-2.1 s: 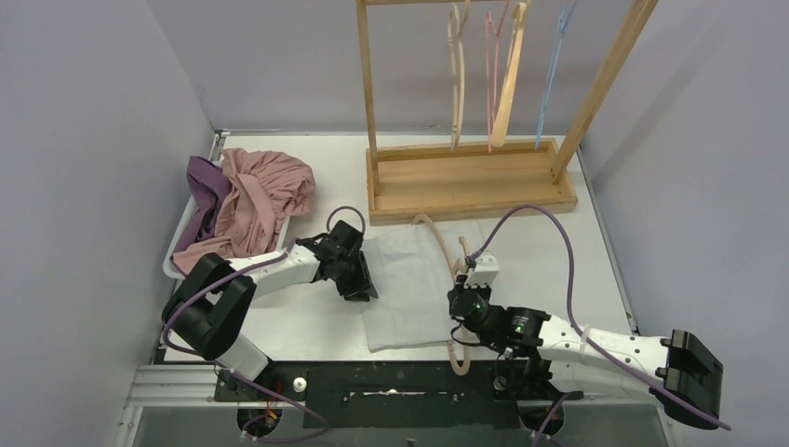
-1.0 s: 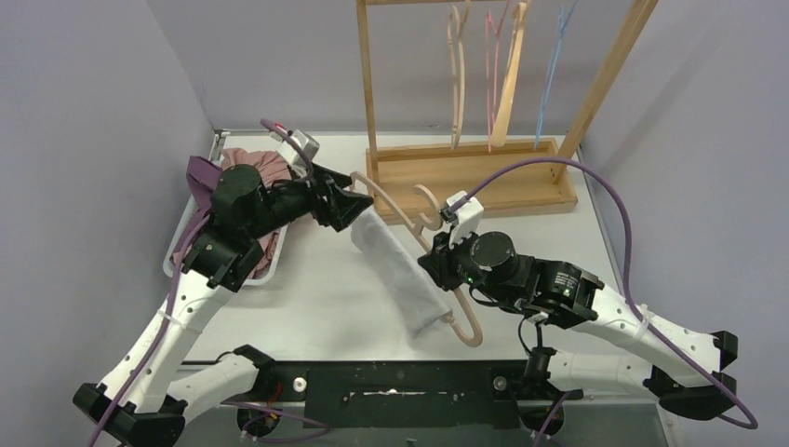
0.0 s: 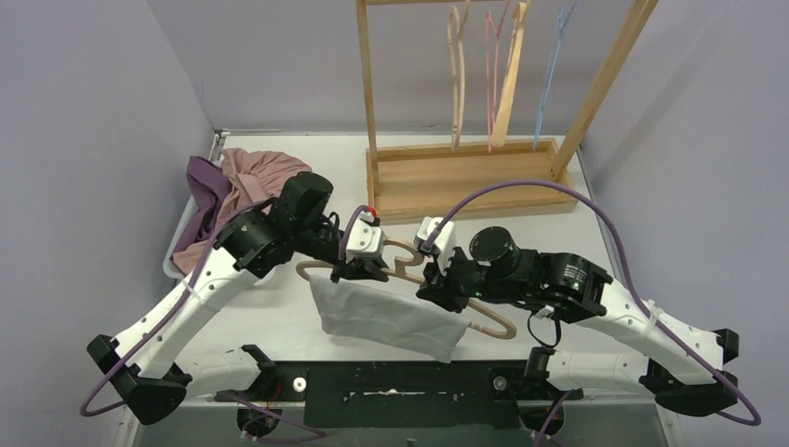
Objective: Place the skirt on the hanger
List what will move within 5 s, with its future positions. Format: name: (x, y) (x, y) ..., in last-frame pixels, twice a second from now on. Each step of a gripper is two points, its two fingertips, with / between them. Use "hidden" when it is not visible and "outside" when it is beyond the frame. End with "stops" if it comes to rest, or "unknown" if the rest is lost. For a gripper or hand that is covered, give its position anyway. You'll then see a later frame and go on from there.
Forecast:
white cloth: (388, 316) (380, 295) (385, 307) (414, 284) (435, 225) (436, 177) (423, 135) (409, 121) (397, 111) (386, 113) (387, 114)
curved wooden hanger: (404, 286) (389, 274) (396, 266) (420, 237) (437, 180) (443, 123) (430, 81) (412, 66) (393, 60) (379, 68) (376, 69)
robot's left gripper: (389, 274)/(389, 275) (377, 271)/(377, 271) (370, 273)/(370, 274) (328, 173)/(353, 200) (314, 163)/(345, 178) (330, 193)/(356, 199) (333, 199)/(357, 203) (321, 198)/(345, 198) (284, 194)/(315, 184) (240, 210)/(264, 190) (246, 216)/(262, 202)
robot's right gripper: (419, 291)/(419, 290) (443, 306)/(457, 277) (462, 300)/(466, 293) (472, 270)/(473, 268) (476, 216)/(477, 216) (464, 176)/(466, 175) (446, 108)/(448, 107) (430, 92)/(431, 92) (389, 109)/(419, 98) (429, 165)/(460, 141) (425, 218)/(452, 202)

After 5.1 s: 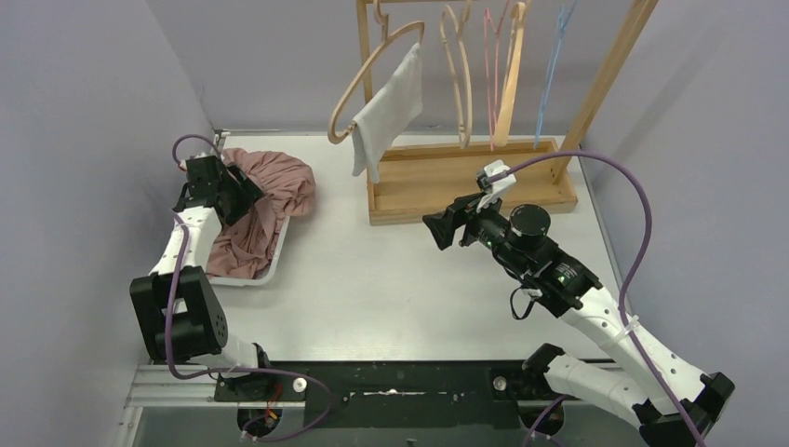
pink ruffled skirt: (250, 210) (253, 210) (253, 210) (258, 204) (306, 242) (357, 283) (377, 296) (377, 296) (377, 296) (377, 292) (415, 258)
robot's left gripper: (247, 208)/(262, 194) (256, 172)/(263, 164) (253, 163)/(253, 163) (179, 62)/(179, 62) (287, 123)/(287, 123) (422, 261)/(423, 260) (394, 243)/(413, 241) (346, 278)/(362, 274) (342, 287)/(352, 284) (341, 266)/(341, 266) (340, 203)/(340, 203)
robot's right gripper: (426, 215)/(454, 200) (427, 212)/(455, 197) (435, 207)/(465, 196) (455, 190)/(487, 188) (477, 193)/(508, 199) (484, 224)/(512, 236) (475, 245)/(504, 256) (414, 259)/(440, 262) (428, 261)/(440, 264) (443, 263)/(443, 263) (490, 203)/(490, 203)

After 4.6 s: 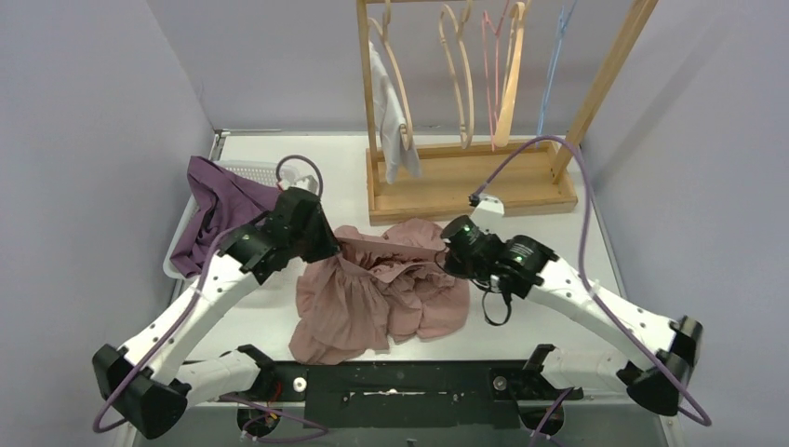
pink ruffled skirt: (377, 290) (416, 265) (409, 303) stops
blue wire hanger: (552, 70) (552, 70) (552, 70) (552, 70) (552, 70) (552, 70) (552, 70) (553, 70) (556, 68) (562, 62) (573, 82)
robot's left gripper: (339, 248)/(339, 248) (340, 199)/(340, 199) (348, 277)/(348, 277) (343, 283)/(351, 280) (328, 243)/(341, 240) (332, 223)/(346, 221) (335, 221)/(348, 219) (337, 221)/(350, 218) (339, 216)/(353, 213) (339, 212)/(353, 210) (337, 208)/(351, 206)
robot's right gripper: (451, 257)/(451, 257) (495, 194)/(495, 194) (474, 266)/(474, 266) (468, 273)/(476, 274) (499, 213)/(510, 214) (531, 104)/(561, 118) (563, 90)/(594, 104) (550, 99)/(572, 105) (553, 92)/(560, 93) (555, 88)/(555, 88) (582, 91)/(583, 91)

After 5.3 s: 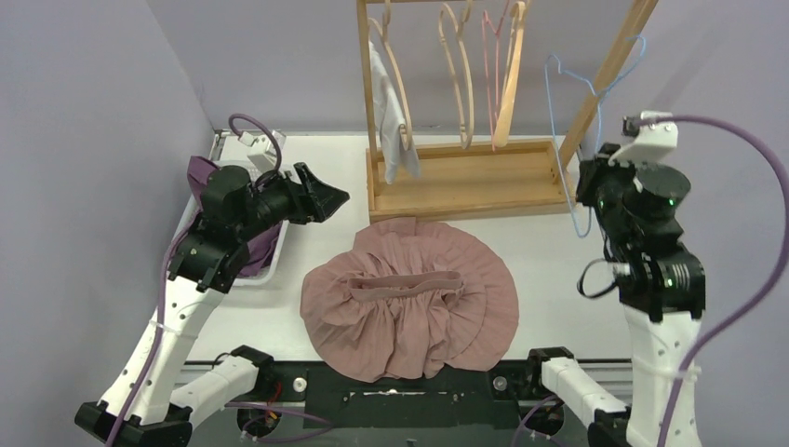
blue wire hanger: (583, 133) (518, 227) (476, 243) (444, 253) (428, 257) (421, 252) (430, 251) (438, 263) (436, 273) (432, 274) (425, 276)
robot's left gripper: (327, 192)/(346, 194) (324, 176)/(349, 186) (355, 187)/(373, 208) (390, 224)/(391, 248) (389, 251)/(389, 251) (388, 245)/(388, 245) (380, 232)/(383, 248) (342, 258)/(357, 259) (342, 279)/(348, 277) (353, 283)/(353, 283) (381, 266)/(381, 266)
robot's right gripper: (586, 162)/(586, 162) (535, 253)/(536, 253) (505, 270)/(505, 270) (477, 265)/(477, 264) (466, 266)/(470, 247) (418, 237)/(423, 215) (411, 238)/(411, 237) (434, 267)/(434, 267) (428, 270)/(428, 269) (424, 268)/(424, 267) (412, 264)/(412, 263)

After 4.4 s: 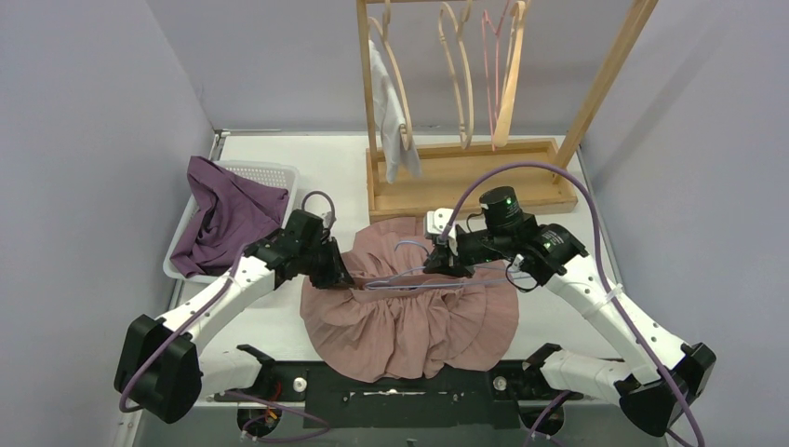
pink ruffled skirt: (409, 299) (409, 299) (409, 298) (405, 296) (404, 296) (404, 296) (403, 297) (398, 297) (392, 296) stops
blue wire hanger: (433, 274) (426, 276) (419, 277) (414, 273) (412, 272) (411, 272) (407, 269) (393, 252) (384, 239) stops
robot's left gripper: (352, 283)/(352, 283) (376, 266)/(376, 266) (389, 269)/(393, 269) (339, 239)/(359, 250) (361, 248)/(364, 256) (381, 258)/(381, 263) (391, 269)/(391, 269) (375, 246)/(375, 247) (367, 236)/(368, 236) (366, 235)/(366, 236) (361, 239)/(361, 240)
robot's right gripper: (424, 268)/(424, 267) (414, 265)/(414, 264) (403, 270)/(403, 269) (398, 261)/(398, 260) (397, 261)/(397, 260) (397, 263)/(398, 262) (397, 266)/(397, 265) (419, 245)/(437, 228) (443, 251)/(467, 251) (433, 257)/(455, 262) (454, 266)/(454, 266)

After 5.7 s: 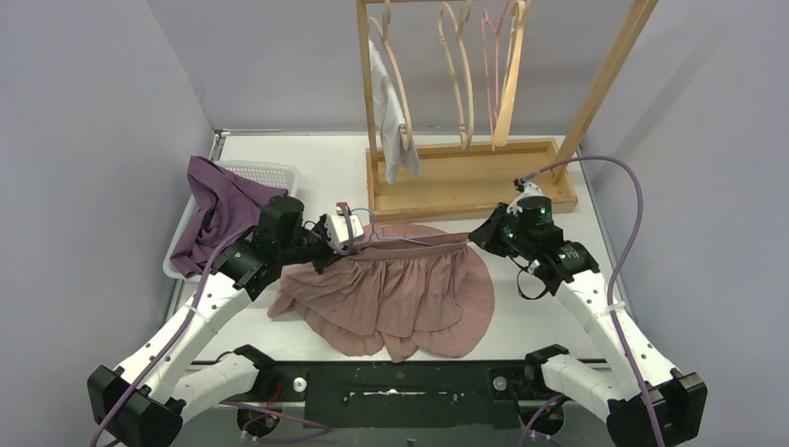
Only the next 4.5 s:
pink ruffled skirt: (390, 290) (385, 284) (385, 265) (396, 295) (398, 300) (413, 296) (434, 291) (463, 277) (536, 218) (547, 158)
blue wire hanger: (375, 248) (379, 240) (393, 234) (394, 266) (394, 272) (417, 259) (446, 245) (483, 223) (561, 158) (582, 92)
robot's left gripper: (351, 248)/(351, 248) (369, 238)/(369, 238) (380, 242)/(381, 243) (383, 267)/(383, 268) (381, 268)/(381, 268) (349, 251)/(351, 260) (353, 204)/(360, 228) (357, 205)/(368, 223) (349, 207)/(362, 222) (349, 213)/(362, 227)
robot's right gripper: (473, 236)/(473, 236) (433, 233)/(433, 233) (434, 238)/(434, 238) (422, 250)/(427, 239) (407, 269)/(407, 269) (433, 255)/(433, 255) (444, 245)/(444, 245) (483, 239)/(483, 239) (560, 167)/(560, 167) (577, 97)/(577, 97)

